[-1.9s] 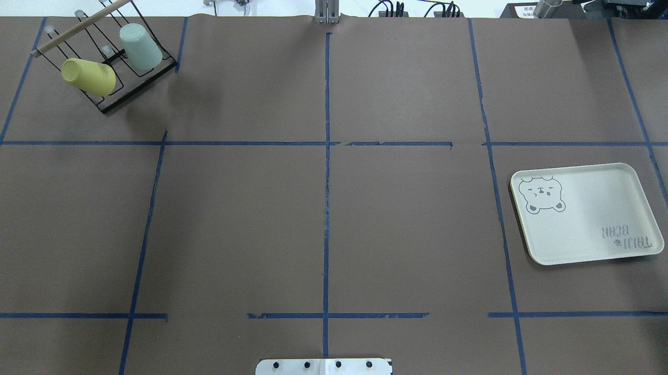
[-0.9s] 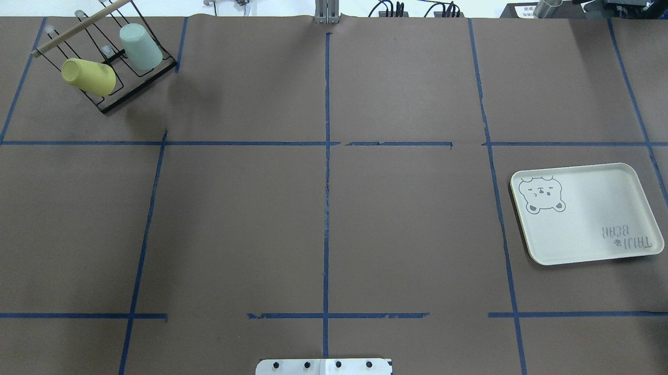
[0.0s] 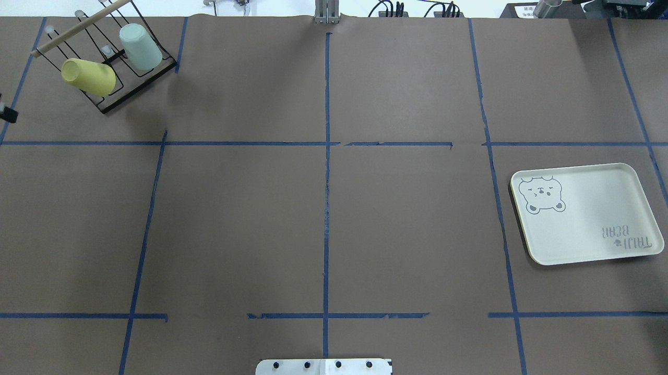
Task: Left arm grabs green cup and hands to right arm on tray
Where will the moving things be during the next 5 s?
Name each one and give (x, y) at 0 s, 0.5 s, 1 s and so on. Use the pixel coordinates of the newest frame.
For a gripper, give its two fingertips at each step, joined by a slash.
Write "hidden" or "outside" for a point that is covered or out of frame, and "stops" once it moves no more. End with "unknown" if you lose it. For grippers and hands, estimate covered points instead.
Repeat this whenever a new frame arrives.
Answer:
robot's left gripper: outside/(19, 117) (58, 65)/(102, 59) (92, 35)/(135, 31) (103, 34)/(144, 33) (111, 39)/(149, 37) (118, 42)/(155, 40) (124, 47)/(156, 46) (127, 49)/(153, 48) (123, 36)/(151, 34) (100, 31)/(130, 29) (97, 40)/(128, 37)

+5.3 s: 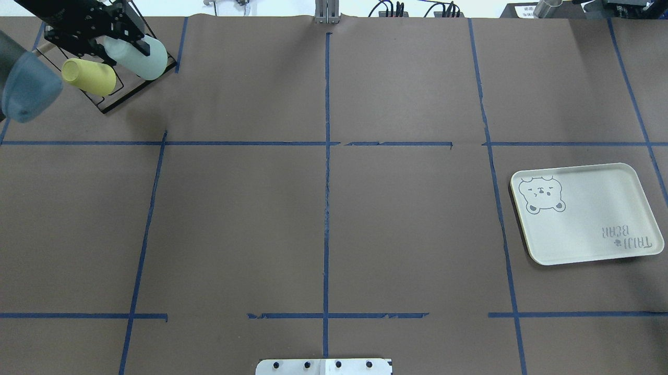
pale green cup: (139, 55) (215, 96) (275, 124) (327, 164) (362, 217) (379, 252) (387, 259) (391, 260) (395, 260) (393, 257) (394, 251)
robot's left gripper: (118, 62)/(148, 54) (198, 107)/(225, 93) (255, 137)/(275, 115) (323, 191)/(332, 159) (351, 242)/(357, 210) (366, 279)/(373, 257) (374, 282)/(381, 261) (379, 284)/(387, 264) (381, 282)/(388, 261) (379, 280)/(386, 257) (370, 278)/(378, 248)
robot's right gripper: outside (582, 189)/(612, 189) (497, 185)/(520, 196) (480, 184)/(491, 201) (467, 194)/(460, 220) (442, 220)/(431, 246) (427, 214)/(417, 241) (417, 221)/(408, 246) (402, 236)/(399, 248) (399, 243)/(398, 246) (399, 243)/(399, 244)

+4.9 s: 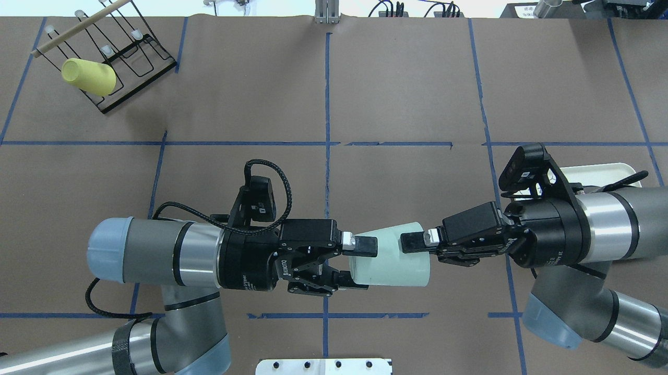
pale green cup: (391, 255) (400, 242) (461, 198) (533, 182) (593, 189) (616, 196) (606, 197) (601, 198) stops
robot's left gripper: (371, 280)/(379, 249) (360, 266)/(367, 234) (328, 218)/(335, 185) (296, 183)/(317, 155) (250, 170)/(282, 156) (182, 160)/(223, 160) (138, 158)/(181, 163) (134, 160)/(176, 164) (96, 165)/(139, 173) outside/(33, 160) outside
robot's right gripper: (399, 244)/(399, 245) (407, 231)/(407, 232) (470, 185)/(470, 186) (534, 172)/(535, 173) (591, 188)/(592, 188) (600, 197)/(602, 197) (590, 195)/(592, 195) (586, 197)/(597, 196) (595, 191)/(634, 187) outside outside

